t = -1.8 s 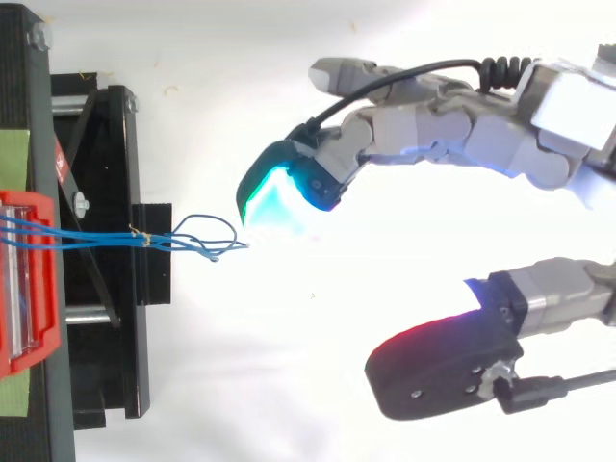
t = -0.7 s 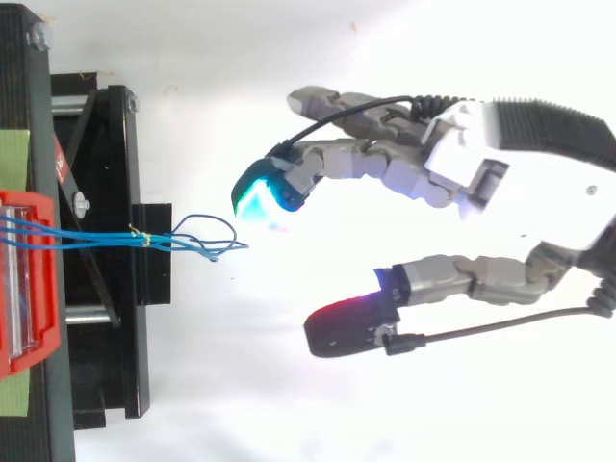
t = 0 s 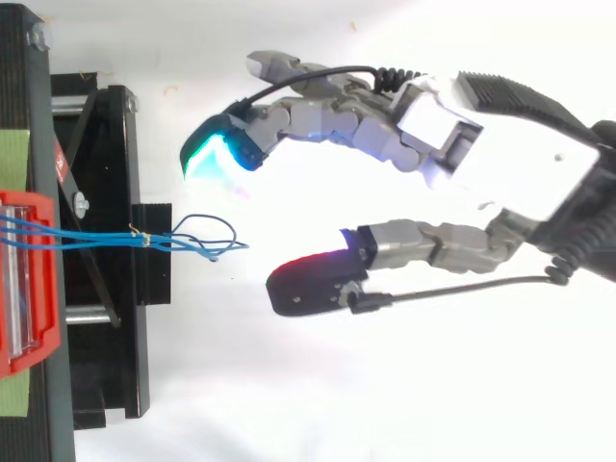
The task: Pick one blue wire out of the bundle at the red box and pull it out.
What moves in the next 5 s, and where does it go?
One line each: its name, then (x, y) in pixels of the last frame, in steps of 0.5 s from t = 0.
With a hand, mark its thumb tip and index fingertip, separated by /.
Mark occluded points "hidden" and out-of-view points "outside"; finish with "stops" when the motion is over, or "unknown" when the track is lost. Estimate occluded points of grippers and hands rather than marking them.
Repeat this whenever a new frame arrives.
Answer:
long blue wire: (135, 237) (135, 237) (135, 237) (135, 237) (135, 237) (144, 238) (136, 207) (133, 223) stops
bent blue wire: (133, 239) (133, 239) (133, 239) (133, 239) (133, 239) (141, 239) (136, 208) (132, 223) (132, 228) stops
hooked blue wire: (115, 244) (115, 244) (115, 244) (115, 244) (115, 244) (124, 242) (122, 214) (114, 227) (112, 232) stops
five-fingered robot hand: (270, 250)/(211, 202) (240, 247)/(178, 193) (206, 249)/(145, 193) (176, 267)/(119, 217) (166, 303)/(117, 257) (161, 327)/(120, 279) (162, 287)/(127, 245) (169, 261)/(136, 223) (170, 259)/(141, 228) (158, 250)/(135, 238) (149, 242)/(130, 244)

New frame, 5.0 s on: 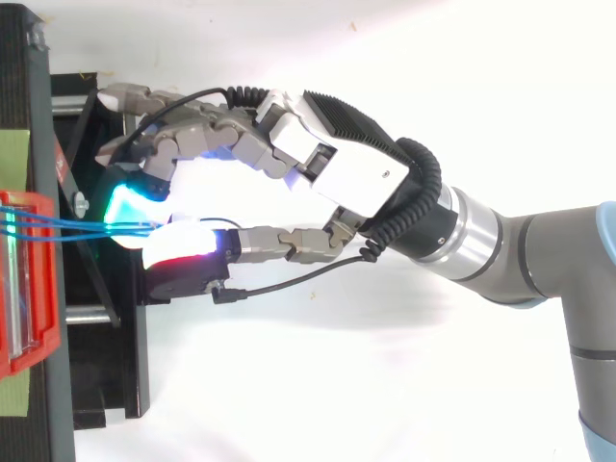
long blue wire: (135, 227) (138, 235) (154, 198) (162, 200) (170, 202) (175, 199) (176, 196) (175, 197) (175, 201) (175, 205) (176, 213)
bent blue wire: (134, 228) (137, 236) (151, 200) (159, 203) (166, 205) (172, 202) (173, 200) (172, 201) (175, 205) (177, 210) (178, 217)
hooked blue wire: (115, 233) (117, 244) (128, 214) (131, 216) (133, 219) (132, 228) (118, 250) (120, 247) (121, 248) stops
five-fingered robot hand: (149, 242)/(130, 244) (146, 250)/(128, 257) (126, 213)/(114, 231) (142, 212)/(137, 231) (156, 212)/(157, 231) (160, 224)/(162, 226) (170, 239)/(168, 227) (156, 196)/(168, 222) (154, 197)/(169, 222) (155, 211)/(172, 223) (157, 219)/(174, 226)

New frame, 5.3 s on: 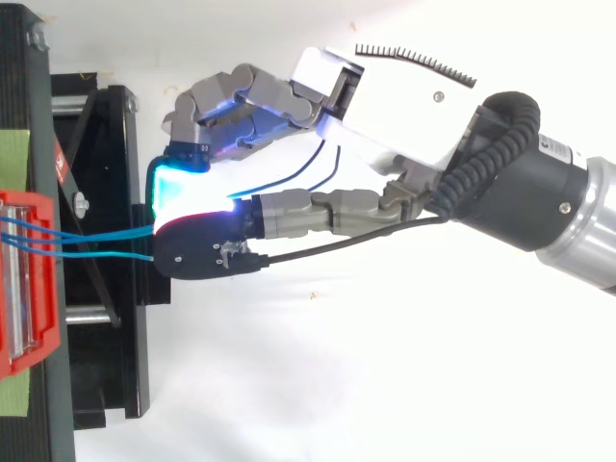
long blue wire: (177, 218) (180, 228) (180, 229) (180, 230) (183, 230) (190, 230) (188, 232) (182, 235) stops
bent blue wire: (180, 223) (178, 233) (178, 233) (177, 232) (179, 234) (183, 239) (180, 241) (170, 242) stops
five-fingered robot hand: (159, 225)/(175, 232) (167, 236)/(180, 242) (170, 239)/(180, 244) (167, 233)/(181, 244) (168, 231)/(183, 246) (173, 234)/(187, 249) (174, 237)/(186, 250) (176, 240)/(183, 251) (178, 245)/(180, 253) (178, 247)/(179, 253) (171, 250)/(174, 258)

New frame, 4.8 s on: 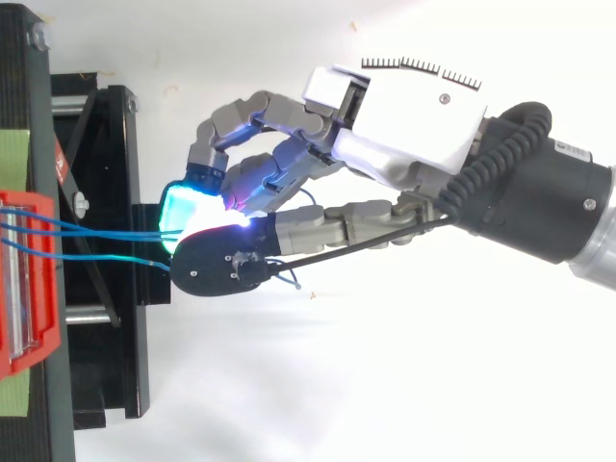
long blue wire: (179, 233) (177, 242) (180, 242) (183, 242) (187, 242) (186, 243) (183, 246) (186, 247) (188, 247) (189, 258) (193, 262)
bent blue wire: (166, 240) (168, 249) (168, 250) (169, 254) (172, 256) (172, 257) (170, 259) (172, 259) (173, 260) (174, 266) (174, 268)
five-fingered robot hand: (177, 246)/(178, 252) (163, 255)/(167, 267) (164, 256)/(168, 267) (168, 267)/(172, 267) (168, 275)/(177, 269) (167, 272)/(176, 269) (157, 251)/(173, 269) (156, 252)/(175, 269) (154, 254)/(176, 269) (155, 266)/(175, 277) (165, 269)/(185, 279)

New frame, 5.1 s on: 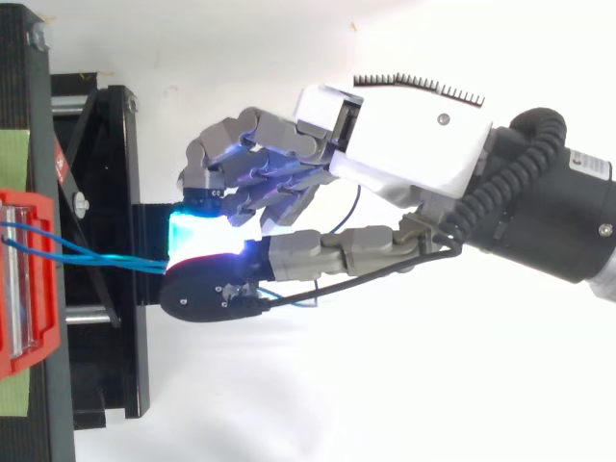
long blue wire: (193, 262) (195, 244) (205, 216) (213, 199) (214, 209) (211, 216) (208, 224) stops
bent blue wire: (174, 268) (173, 260) (150, 243) (129, 223) (124, 223) (122, 222) stops
hooked blue wire: (120, 263) (120, 258) (121, 254) (122, 249) stops
five-fingered robot hand: (167, 269)/(188, 278) (173, 254)/(195, 259) (188, 225)/(212, 228) (208, 205)/(231, 209) (220, 213)/(240, 218) (216, 222)/(236, 226) (212, 231)/(232, 235) (210, 236)/(230, 240) stops

